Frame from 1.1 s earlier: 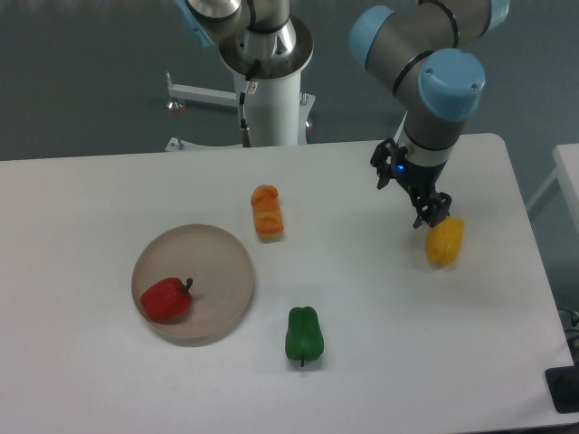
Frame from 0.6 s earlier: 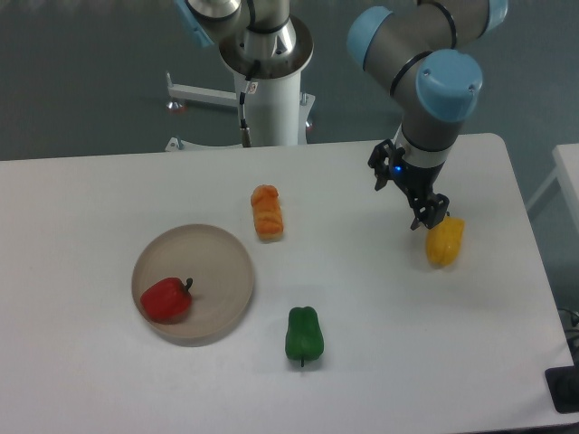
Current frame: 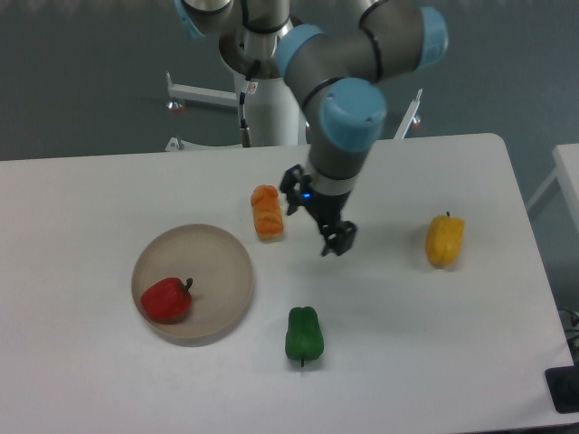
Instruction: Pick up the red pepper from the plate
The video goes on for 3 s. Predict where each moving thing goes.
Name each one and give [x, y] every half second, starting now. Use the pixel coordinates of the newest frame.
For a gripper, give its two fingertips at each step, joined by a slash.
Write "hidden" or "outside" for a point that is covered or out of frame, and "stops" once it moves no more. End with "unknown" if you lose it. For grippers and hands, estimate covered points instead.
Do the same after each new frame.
red bell pepper: [166, 299] [166, 299] [166, 299] [166, 299] [175, 298] [199, 292] [279, 258]
gripper: [328, 251]/[296, 214] [238, 283]/[204, 249] [192, 308]/[165, 271] [182, 311]/[157, 274] [182, 313]/[166, 288] [215, 306]/[200, 286] [304, 263]/[286, 246]

